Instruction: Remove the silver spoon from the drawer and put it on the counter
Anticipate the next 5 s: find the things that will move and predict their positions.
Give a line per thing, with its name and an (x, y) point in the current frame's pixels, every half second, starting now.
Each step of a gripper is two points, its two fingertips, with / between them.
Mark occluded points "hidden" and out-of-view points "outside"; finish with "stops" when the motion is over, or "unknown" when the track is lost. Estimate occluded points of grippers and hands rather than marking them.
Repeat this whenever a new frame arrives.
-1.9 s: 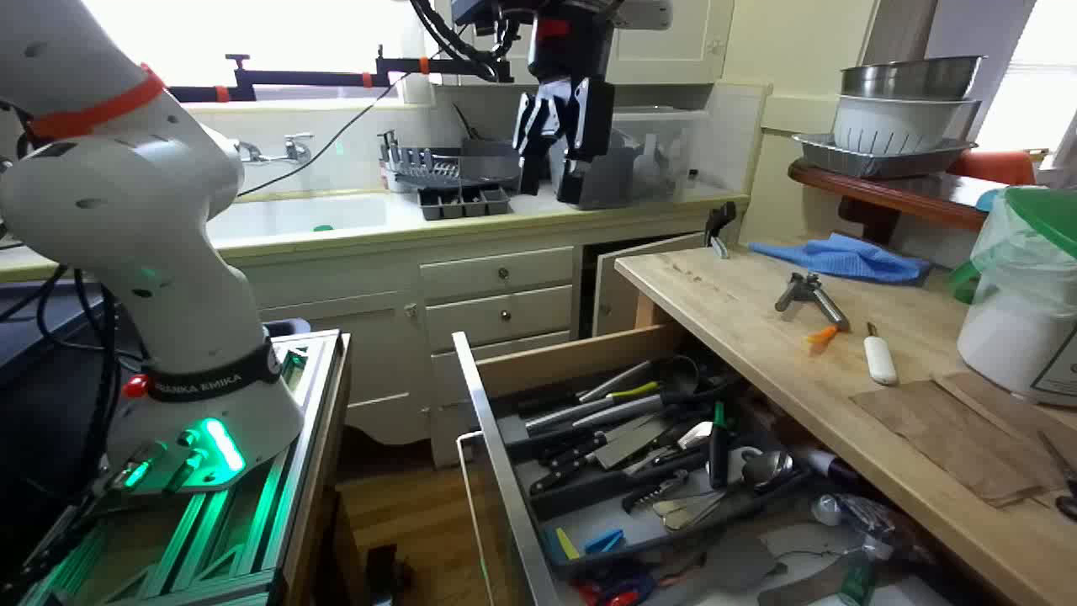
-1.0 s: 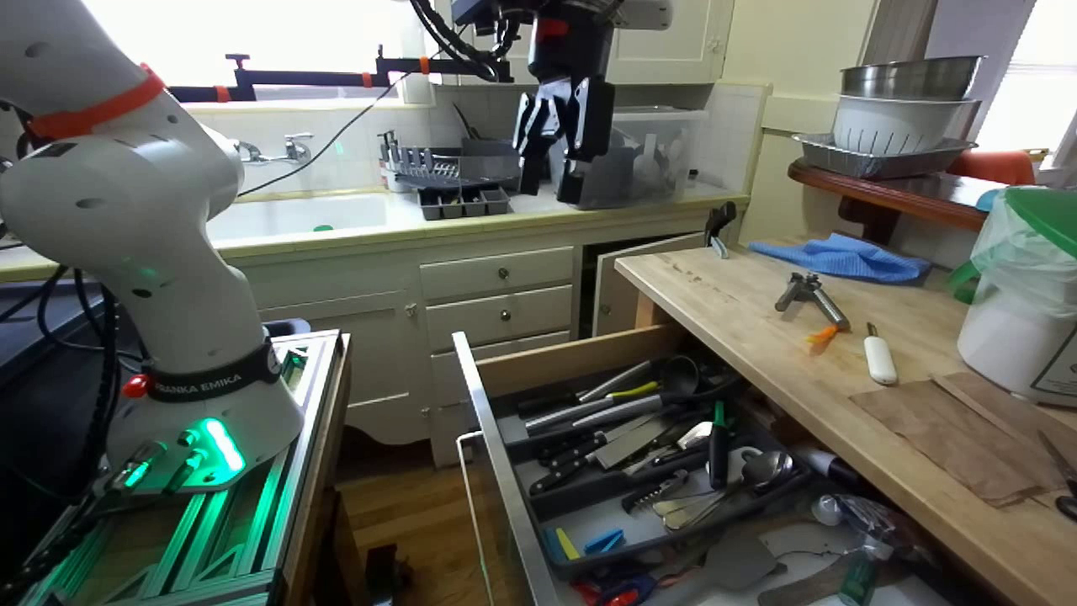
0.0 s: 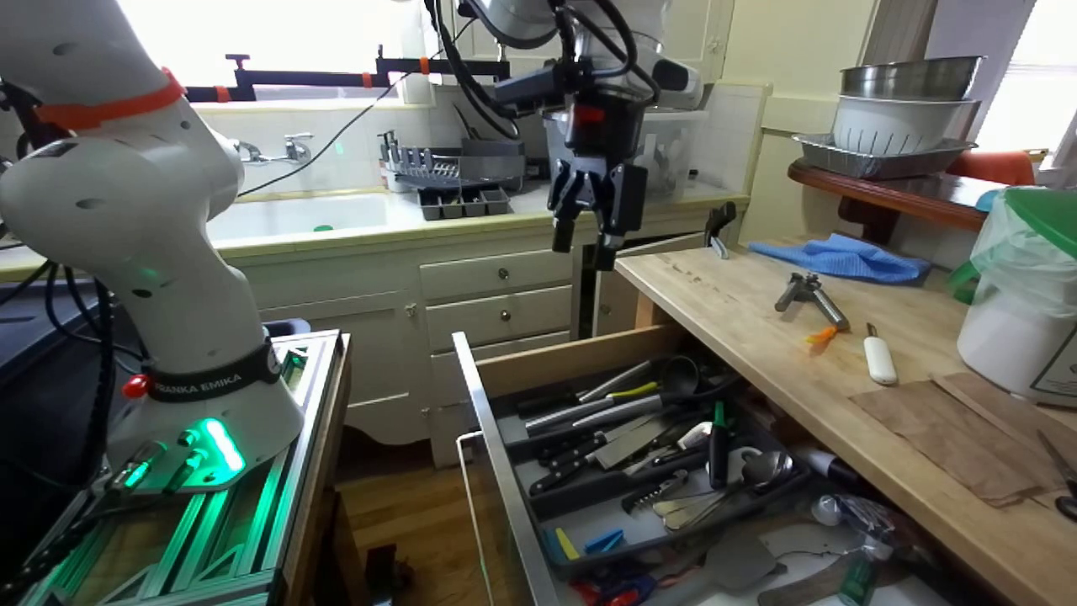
gripper: (601, 270)/(562, 254) (625, 317)/(584, 295) (627, 312)/(586, 291) (644, 315)/(600, 295) (682, 339)/(639, 317) (666, 375)/(627, 346) (655, 416)/(618, 380) (661, 418)/(623, 383) (674, 436)/(648, 408) (677, 443)/(663, 429) (678, 451)/(668, 441)

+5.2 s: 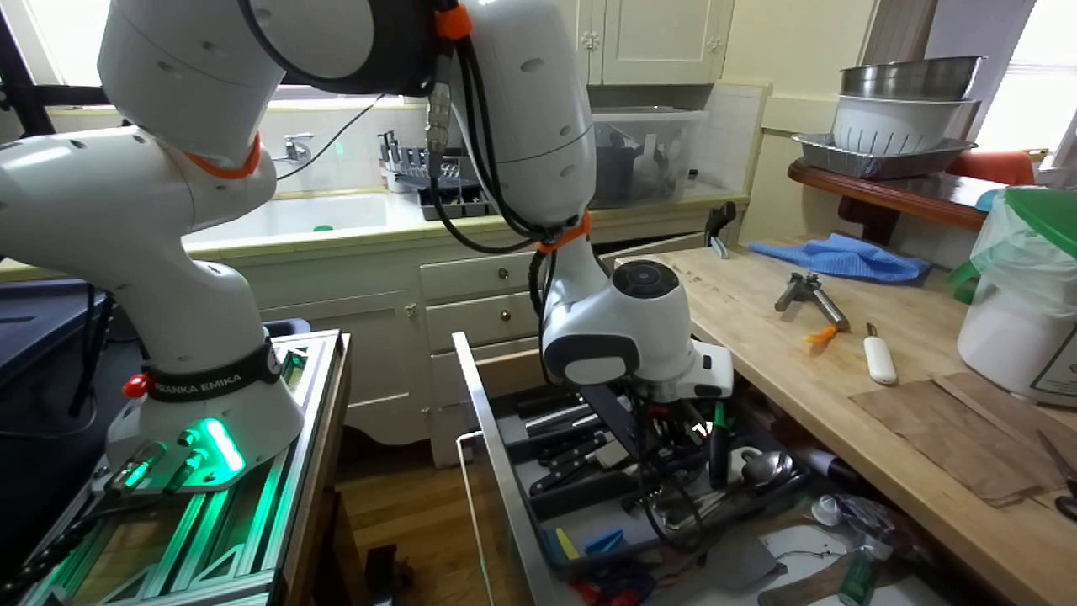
silver spoon-like utensil: (671, 448) (671, 448) (671, 448) (671, 448) (671, 448) (670, 448) (668, 448) (666, 447) (665, 445) (663, 439) (665, 418)
gripper: (678, 450)/(669, 441) (678, 450)/(670, 441) (676, 446)/(673, 443) (675, 445)/(672, 442) (673, 449)/(666, 440) (670, 448)/(665, 442) (665, 451)/(656, 441) (660, 449)/(657, 446) (655, 447)/(652, 444) (652, 455)/(649, 451) (665, 431)/(662, 427)

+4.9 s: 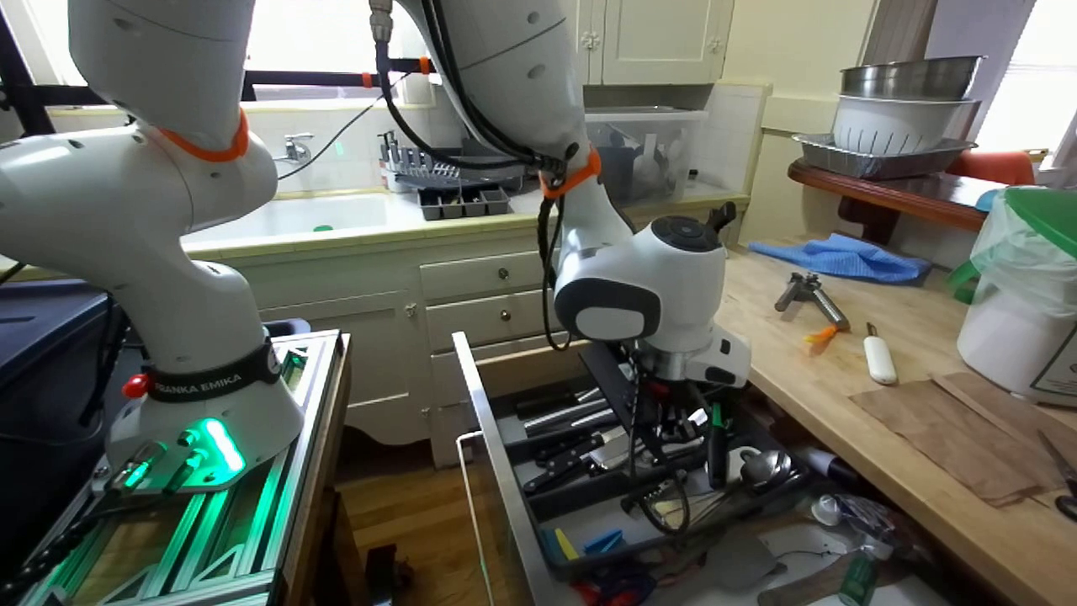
silver spoon-like utensil: (663, 428) (671, 393) (694, 381) (718, 371) (747, 369) (792, 387) (860, 393) (898, 426) (921, 426) stops
gripper: (661, 442)/(659, 438) (645, 382)/(643, 378) (660, 366)/(657, 362) (750, 352)/(746, 349) (756, 364)/(751, 361) (811, 380)/(805, 376) (878, 392)/(871, 388) (901, 428)/(894, 425) (926, 424)/(918, 422) stops

